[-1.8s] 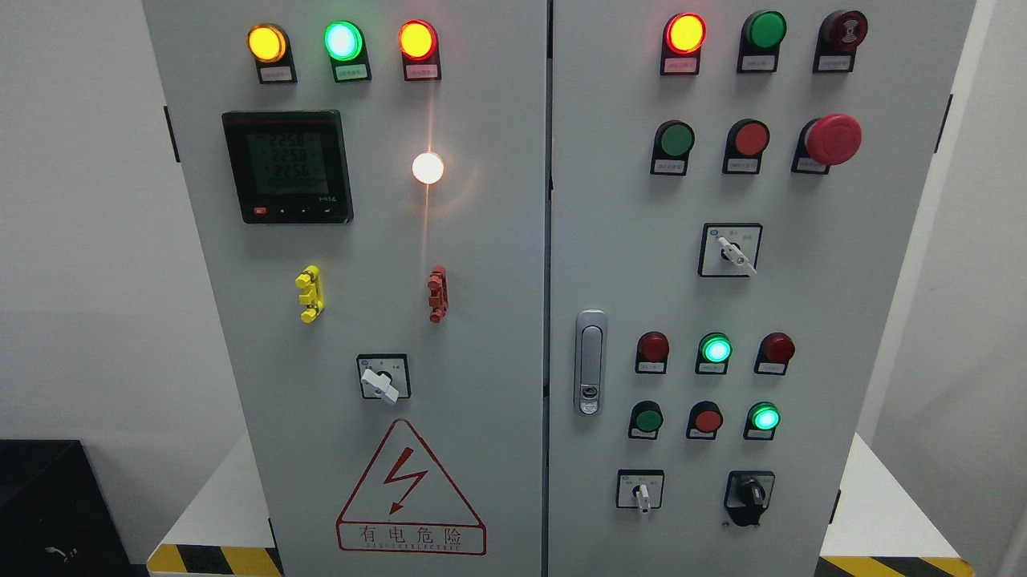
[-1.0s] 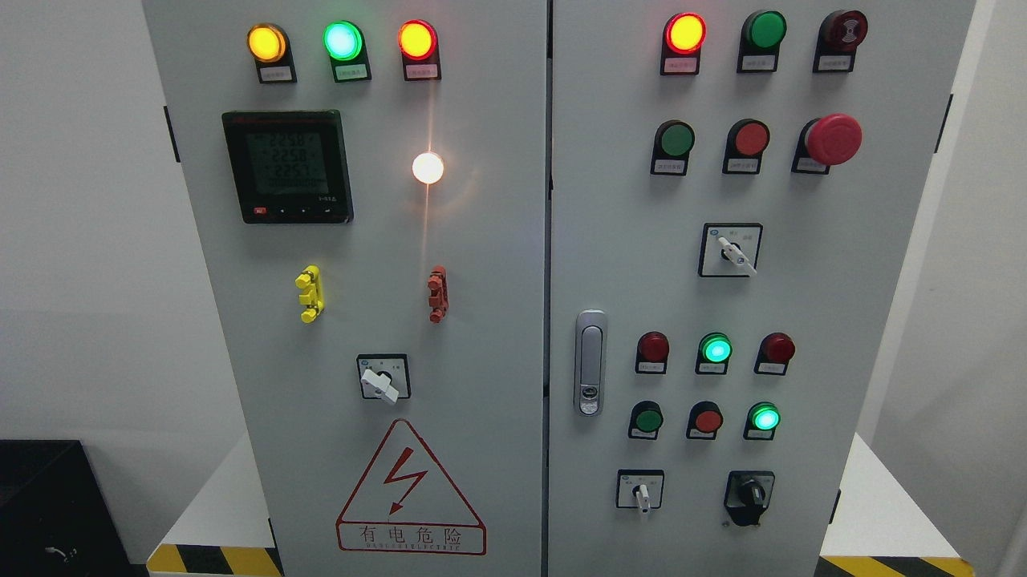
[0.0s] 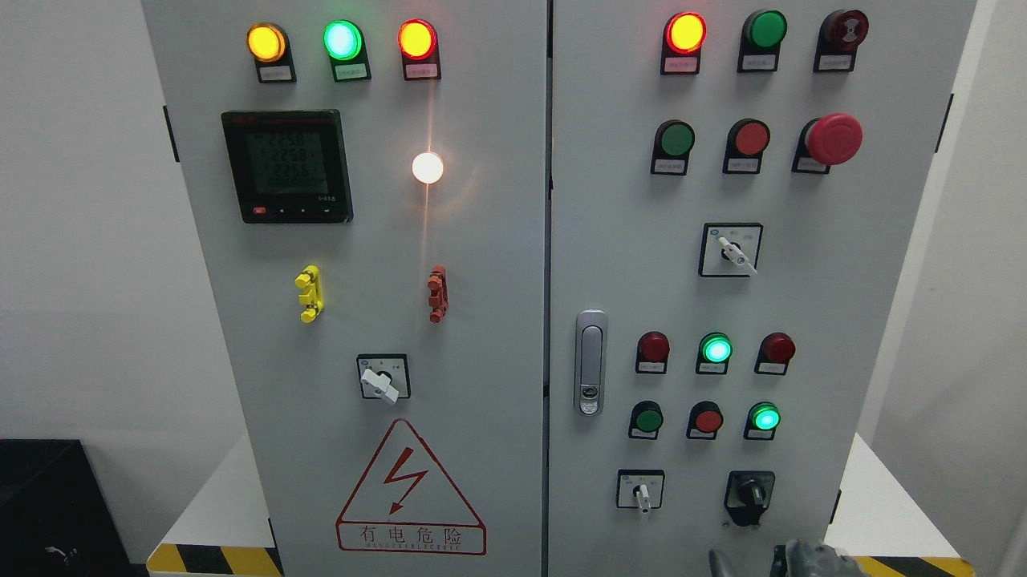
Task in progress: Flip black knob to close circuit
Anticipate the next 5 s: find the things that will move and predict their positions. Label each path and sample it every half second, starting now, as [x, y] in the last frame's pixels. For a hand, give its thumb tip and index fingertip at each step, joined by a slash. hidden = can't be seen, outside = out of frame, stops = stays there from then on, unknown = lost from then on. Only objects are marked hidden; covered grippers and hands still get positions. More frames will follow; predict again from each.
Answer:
right robot hand: [714, 553]/[780, 548] [710, 540]/[775, 535] [709, 531]/[773, 528] [714, 525]/[778, 523] [721, 518]/[785, 517] [731, 516]/[794, 515] [738, 515]/[802, 515] [745, 517]/[809, 514] [752, 518]/[816, 513] stops

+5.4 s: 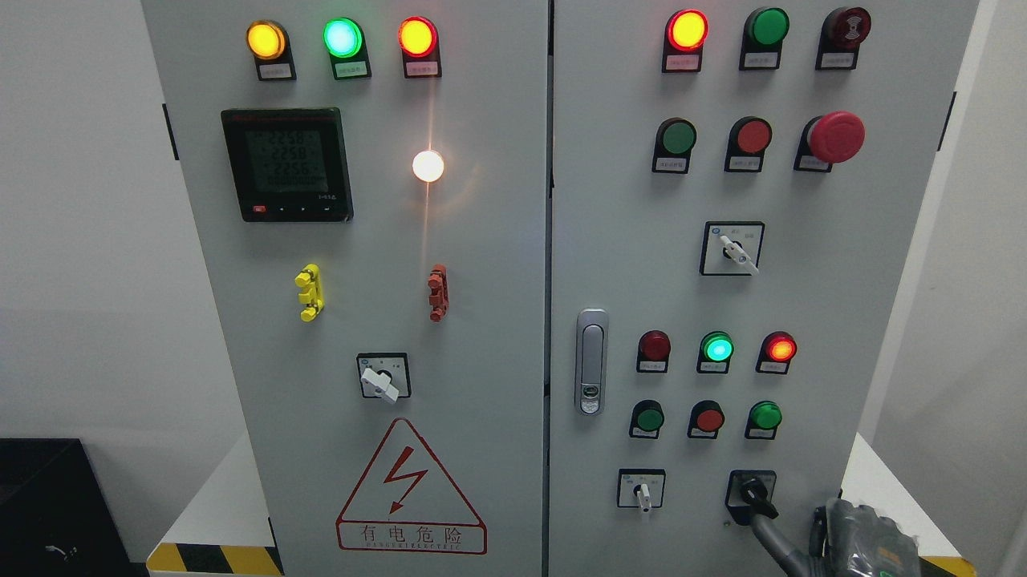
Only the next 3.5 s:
right robot hand: [757, 519]/[820, 511] [745, 511]/[809, 505] [730, 519]/[794, 514] [719, 530]/[783, 524] [725, 546]/[769, 550] [733, 556]/[759, 571] outside [738, 572]/[772, 558]

